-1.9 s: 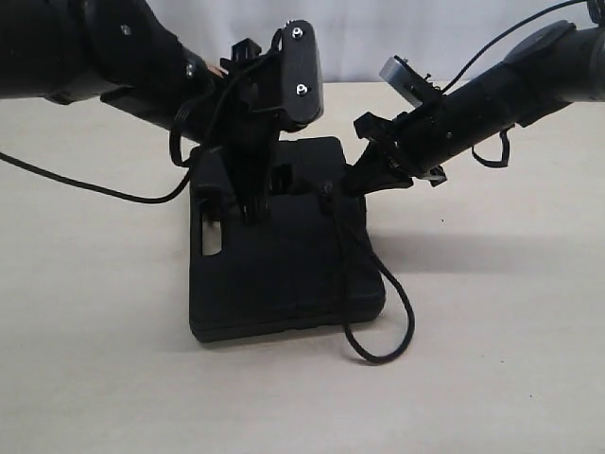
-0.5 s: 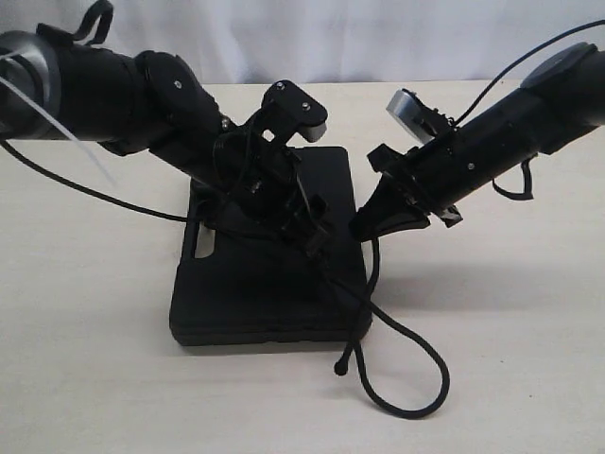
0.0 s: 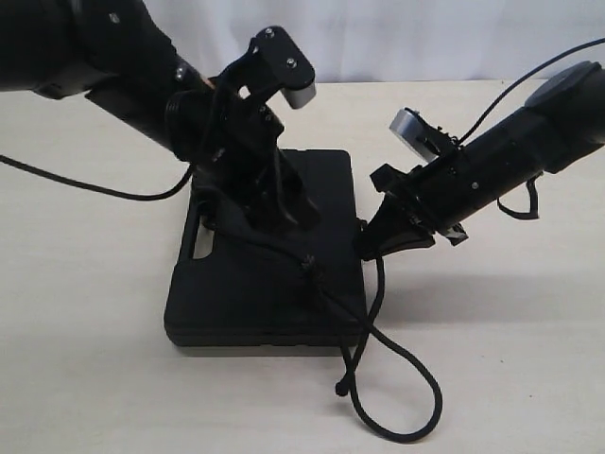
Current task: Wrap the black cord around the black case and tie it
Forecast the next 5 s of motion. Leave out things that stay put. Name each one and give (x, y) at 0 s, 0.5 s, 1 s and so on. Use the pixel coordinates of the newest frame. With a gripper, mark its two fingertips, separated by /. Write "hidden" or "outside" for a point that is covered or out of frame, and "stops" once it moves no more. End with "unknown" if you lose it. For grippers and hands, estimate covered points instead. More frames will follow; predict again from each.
black plastic case: (267, 250) (267, 250) (269, 250) (274, 252) (275, 243) (263, 211) (261, 208) (261, 208) (255, 197) (251, 190) (251, 190)
black cord: (352, 317) (352, 317) (353, 318) (357, 321) (355, 313) (337, 279) (335, 275) (337, 264) (338, 253) (337, 242) (337, 244)
robot's left gripper: (292, 187)/(318, 234) (301, 350)/(326, 404) (328, 371)/(374, 401) (348, 379)/(397, 402) (357, 350)/(406, 369) (339, 287)/(377, 303) (337, 283)/(371, 300) (335, 258)/(362, 286) (321, 249)/(341, 284) (319, 230)/(333, 269) (275, 242)/(276, 286)
robot's right gripper: (356, 253)/(358, 255) (353, 248)/(355, 249) (353, 248)/(355, 249) (353, 247)/(355, 249) (353, 247)/(355, 248) (353, 247)/(355, 248) (353, 246)/(355, 248) (362, 249)/(364, 250) (381, 222)/(384, 224) (382, 208)/(396, 217) (416, 228)/(444, 237)

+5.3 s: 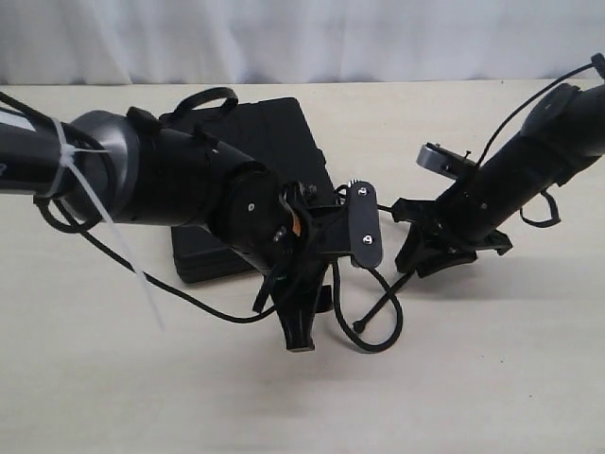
black cord: (337, 245) (335, 241) (341, 238) (339, 238) (343, 236) (343, 236) (344, 233) (344, 230) (346, 231) (351, 212) (342, 183)
robot's left gripper: (324, 266)/(328, 312) (334, 265)/(344, 309) (341, 251)/(352, 295) (341, 256)/(346, 301) (373, 274)/(371, 323) (367, 283)/(371, 329) (353, 269)/(363, 312) (357, 257)/(369, 296) (375, 292)/(375, 292) (396, 210)/(397, 211) (382, 64)/(382, 65)
robot's right gripper: (397, 268)/(418, 274) (391, 249)/(394, 250) (416, 234)/(419, 236) (394, 241)/(396, 243) (423, 235)/(425, 237) (423, 236)/(425, 238) (423, 234)/(424, 237) (422, 233)/(424, 236) (419, 227)/(426, 237) (425, 184)/(441, 208) (445, 130)/(461, 145)

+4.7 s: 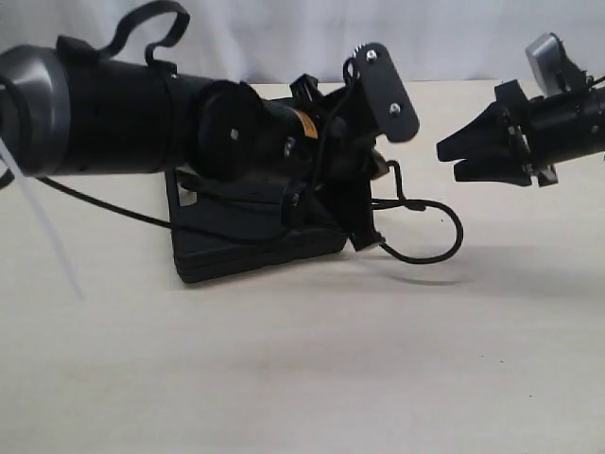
black plastic case: (251, 190) (251, 190) (251, 190) (251, 190) (255, 192) (271, 194) (270, 196) (252, 201) (221, 193) (213, 190) (210, 189)
black cord: (353, 201) (335, 171) (335, 171) (335, 171) (343, 163) (362, 162) (366, 163) (372, 168) (364, 175) (365, 178) (370, 180)
robot's left gripper: (385, 170)/(386, 171) (366, 42)/(367, 43) (366, 43)/(367, 43) (366, 42)/(368, 44) (317, 69)/(346, 116) (144, 160)/(190, 172) (179, 192)/(220, 199) (187, 173)/(200, 175) (139, 171)/(152, 171) (151, 168)/(164, 166) (124, 95)/(133, 95)
robot's right gripper: (436, 151)/(453, 174) (432, 140)/(449, 144) (372, 136)/(398, 114) (379, 126)/(382, 124) (384, 110)/(388, 108) (406, 104)/(409, 104) (406, 104)/(409, 104) (450, 88)/(453, 88) (570, 149)/(574, 150) (576, 209)/(580, 210) (561, 148)/(570, 150)

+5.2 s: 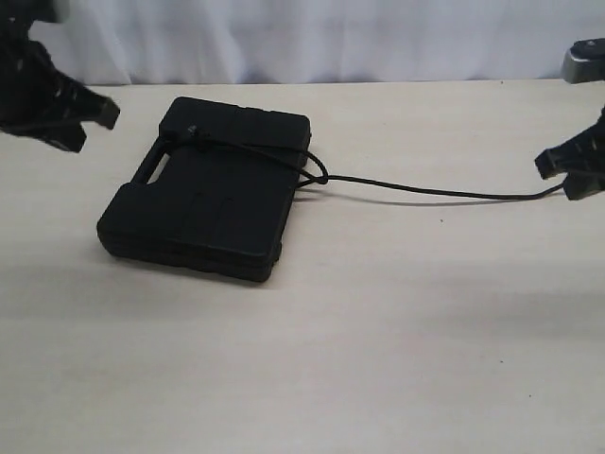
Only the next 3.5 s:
robot's left gripper: (79, 142)/(80, 142) outside outside outside outside stops
robot's right gripper: (569, 190)/(574, 189) outside outside outside outside stops

